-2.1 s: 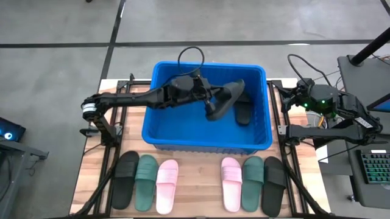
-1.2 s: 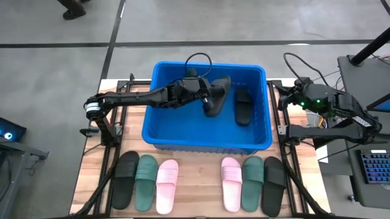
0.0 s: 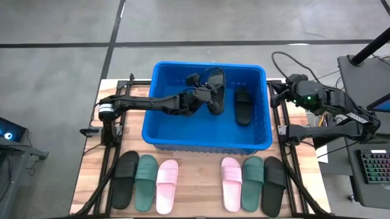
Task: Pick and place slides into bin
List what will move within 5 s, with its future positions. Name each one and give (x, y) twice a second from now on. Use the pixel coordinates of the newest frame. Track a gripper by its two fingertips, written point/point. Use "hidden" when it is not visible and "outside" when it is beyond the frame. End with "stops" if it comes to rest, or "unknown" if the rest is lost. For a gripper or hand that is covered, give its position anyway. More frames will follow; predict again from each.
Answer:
black slide: (216, 91) (219, 95) (221, 98) (224, 101) (224, 103) (225, 103) (227, 104) stops
robot's left gripper: (212, 83)/(212, 83) (216, 86)/(216, 86) (222, 88)/(222, 88) (221, 91)/(221, 91) (222, 93)/(222, 93) (224, 94)/(224, 94) (224, 94)/(224, 94) (224, 96)/(224, 96) (225, 95)/(225, 95) (227, 98)/(227, 98) (228, 98)/(229, 101)

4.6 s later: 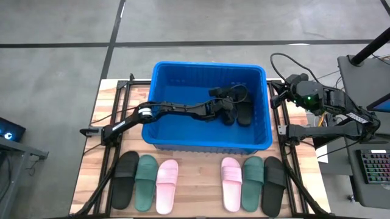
robot's left gripper: (227, 98)/(227, 98) (228, 99)/(230, 103) (228, 99)/(231, 106) (226, 97)/(230, 106) (229, 84)/(235, 94) (229, 80)/(235, 89) (234, 99)/(236, 108) (221, 116)/(221, 121) (190, 124)/(189, 130) (175, 119)/(174, 125) (174, 122)/(174, 127)
robot's right gripper: (271, 83)/(271, 83) (271, 83)/(271, 83) (271, 83)/(271, 83) (271, 83)/(271, 83) (271, 84)/(271, 83) (271, 84)/(271, 83) (266, 91)/(266, 90) (259, 97)/(259, 97) (255, 113)/(255, 113) (230, 136)/(230, 136) (225, 163)/(223, 155)

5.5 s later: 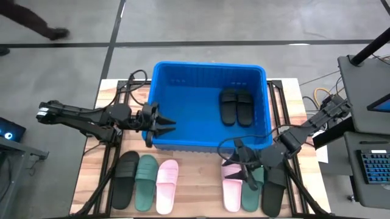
robot's right gripper: (225, 179)/(222, 168) (232, 190)/(230, 180) (234, 188)/(233, 178) (230, 182)/(230, 173) (231, 179)/(231, 169) (232, 176)/(232, 168) (232, 173)/(232, 173) (231, 175)/(231, 175) (230, 177)/(230, 176) (232, 175)/(232, 175) (229, 172)/(229, 172)

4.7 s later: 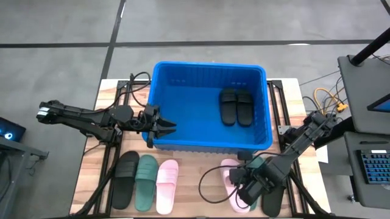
pink slide: (235, 186) (229, 183) (222, 175) (218, 157) (218, 150) (218, 148) (218, 147) (220, 134) (214, 124) (212, 117) (209, 112)
robot's right gripper: (233, 174)/(233, 173) (226, 169)/(226, 169) (220, 161)/(220, 161) (216, 141)/(216, 141) (217, 131)/(217, 130) (216, 130)/(216, 129) (216, 128)/(216, 128) (218, 118)/(218, 118) (214, 109)/(214, 109) (211, 103)/(211, 103) (210, 99)/(210, 98)

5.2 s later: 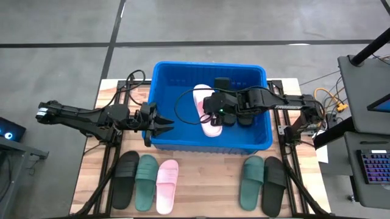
pink slide: (208, 111) (208, 106) (207, 102) (208, 99) (208, 102) (209, 100) (210, 99) (209, 101) stops
robot's left gripper: (174, 122)/(173, 126) (174, 123)/(173, 127) (172, 116)/(172, 120) (170, 109)/(171, 113) (169, 106)/(171, 109) stops
robot's right gripper: (207, 98)/(207, 97) (206, 94)/(206, 94) (207, 91)/(207, 91) (207, 88)/(207, 87) (208, 91)/(208, 91) (209, 90)/(209, 90) (210, 89)/(210, 89) (210, 91)/(210, 91) (209, 92)/(209, 92) (206, 90)/(206, 90) (209, 92)/(210, 92)

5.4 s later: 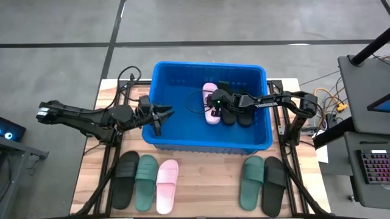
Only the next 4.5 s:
robot's right gripper: (211, 94)/(211, 94) (211, 94)/(211, 93) (211, 96)/(211, 95) (212, 94)/(212, 94) (212, 95)/(212, 95) (210, 99)/(211, 97) (212, 102)/(213, 96) (213, 102)/(215, 96) (212, 103)/(214, 97) (215, 96)/(217, 91)

